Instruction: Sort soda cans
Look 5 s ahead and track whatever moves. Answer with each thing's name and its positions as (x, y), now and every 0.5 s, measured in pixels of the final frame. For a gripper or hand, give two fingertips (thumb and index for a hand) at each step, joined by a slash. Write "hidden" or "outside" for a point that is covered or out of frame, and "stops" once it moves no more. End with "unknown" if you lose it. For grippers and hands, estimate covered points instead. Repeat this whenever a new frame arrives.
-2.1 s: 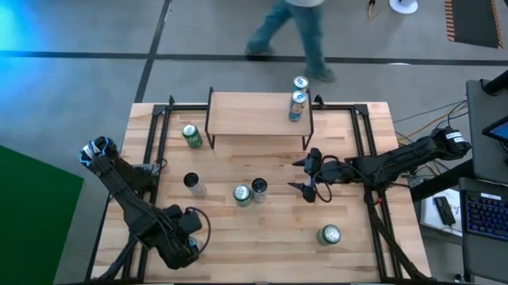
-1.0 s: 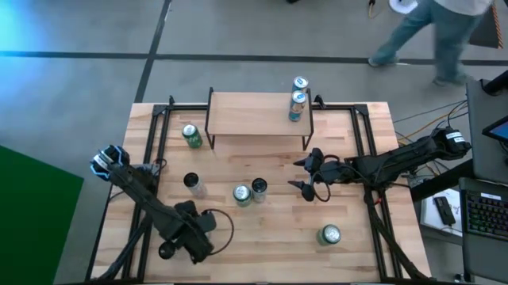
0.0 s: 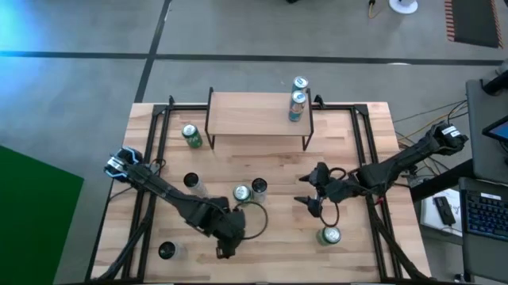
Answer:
blue soda can: hidden hidden hidden hidden hidden hidden hidden (279, 208) (277, 203) (276, 199) (277, 197)
robot's left gripper: (232, 224)/(234, 238) (260, 216)/(258, 230) (273, 205)/(271, 219) (273, 205)/(272, 219) (276, 213)/(272, 227) (274, 215)/(271, 231) (265, 203)/(266, 225) (263, 197)/(266, 220) (271, 193)/(273, 216) (273, 193)/(274, 208) (272, 191)/(274, 206)
robot's right gripper: (294, 197)/(299, 181) (298, 205)/(302, 187) (287, 222)/(287, 202) (280, 229)/(278, 208) (273, 233)/(270, 213) (272, 229)/(270, 216) (271, 223)/(271, 210) (277, 216)/(277, 201) (272, 207)/(271, 191) (271, 209)/(268, 193) (270, 205)/(268, 186)

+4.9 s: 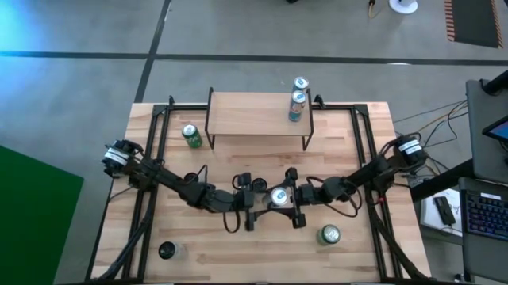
blue soda can: (276, 198) (282, 192) (282, 191) (283, 191) (284, 188) (285, 185) (287, 180) (296, 149) (300, 122) (297, 119) (297, 119)
robot's left gripper: (272, 192)/(274, 208) (271, 188)/(274, 202) (271, 187)/(274, 201) (273, 186)/(276, 200) (276, 183)/(279, 197) (276, 182)/(279, 196) (276, 180)/(279, 195) (267, 166)/(274, 184) (267, 162)/(274, 180) stops
robot's right gripper: (270, 207)/(268, 189) (276, 200)/(275, 181) (276, 198)/(275, 182) (275, 198)/(274, 183) (281, 194)/(280, 174) (289, 191)/(287, 172) (287, 189)/(286, 175) (294, 148)/(298, 135) (296, 118)/(300, 108) (291, 116)/(296, 106) (295, 115)/(302, 102)

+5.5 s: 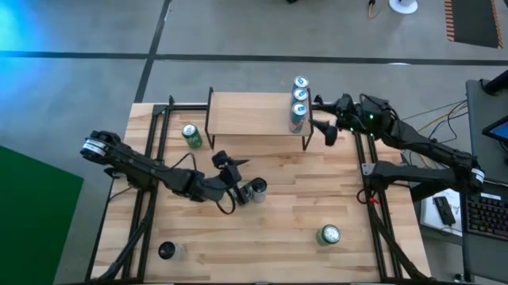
silver can with black top: (259, 190) (259, 190) (259, 189) (259, 187) (258, 188) (258, 188) (259, 188) (259, 188) (260, 188) (262, 177) (267, 152)
robot's left gripper: (249, 162)/(257, 178) (246, 180)/(251, 195) (257, 177)/(261, 194) (258, 172)/(262, 190) (258, 173)/(262, 193) (260, 174)/(262, 196) (259, 173)/(260, 195) (259, 171)/(257, 193) (261, 175)/(257, 193) (265, 178)/(263, 192) (266, 162)/(267, 176)
robot's right gripper: (309, 120)/(315, 108) (303, 160)/(305, 147) (300, 169)/(301, 156) (297, 171)/(299, 158) (299, 184)/(299, 170) (299, 187)/(299, 174) (296, 188)/(295, 176) (285, 193)/(285, 180) (282, 193)/(282, 181) (282, 194)/(282, 181) (288, 194)/(288, 181)

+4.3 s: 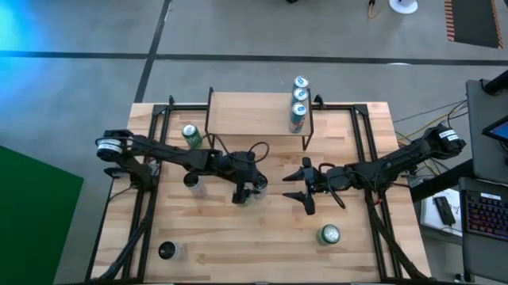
silver can with black top: (260, 188) (265, 162) (269, 137) (273, 117) (276, 102) (277, 95) stops
human hand: outside outside outside outside (257, 279)/(254, 265) (253, 280)/(249, 266) (246, 282)/(240, 268) (240, 283)/(233, 269) outside outside outside
robot's left gripper: (262, 177)/(260, 192) (264, 169)/(264, 183) (273, 136)/(276, 151) (264, 92)/(271, 105) (272, 81)/(279, 92) (278, 83)/(282, 94) (277, 77)/(283, 92) (260, 78)/(268, 93) (234, 131)/(240, 147) (204, 165)/(211, 181) (198, 169)/(205, 184)
robot's right gripper: (282, 193)/(282, 180) (285, 194)/(284, 182) (294, 188)/(295, 176) (300, 187)/(300, 175) stops

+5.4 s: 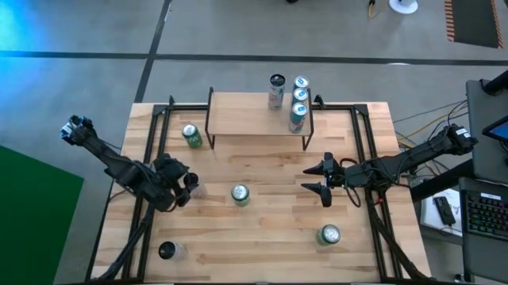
silver can with black top: (194, 185) (194, 185) (196, 181) (227, 143) (256, 113) (263, 111) (270, 109) (274, 109) stops
robot's left gripper: (190, 168)/(198, 184) (189, 172)/(199, 189) (193, 170)/(199, 181) (224, 130)/(229, 144) (254, 102)/(256, 117) (270, 100)/(270, 114) (272, 96)/(272, 109) (274, 97)/(275, 111) (272, 93)/(275, 107) (271, 93)/(274, 108) (267, 87)/(270, 102)

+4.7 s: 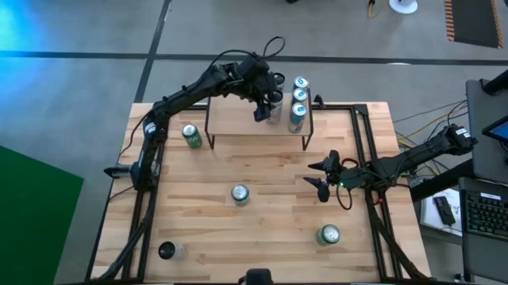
robot's left gripper: (270, 92)/(273, 107) (259, 93)/(262, 108) (258, 104)/(261, 117) (265, 106)/(268, 116) (254, 104)/(258, 113) (220, 123)/(225, 131) (204, 169)/(205, 178) (202, 189)/(203, 198) (212, 188)/(214, 198) (200, 199)/(202, 208) (200, 197)/(204, 208)
robot's right gripper: (304, 177)/(308, 167) (304, 178)/(308, 167) (306, 180)/(309, 169) (306, 179)/(309, 169) (306, 179)/(309, 169) (308, 179)/(310, 168) (306, 188)/(305, 177) (303, 183)/(304, 172) (293, 185)/(295, 174) (292, 192)/(295, 180) (296, 188)/(299, 176)

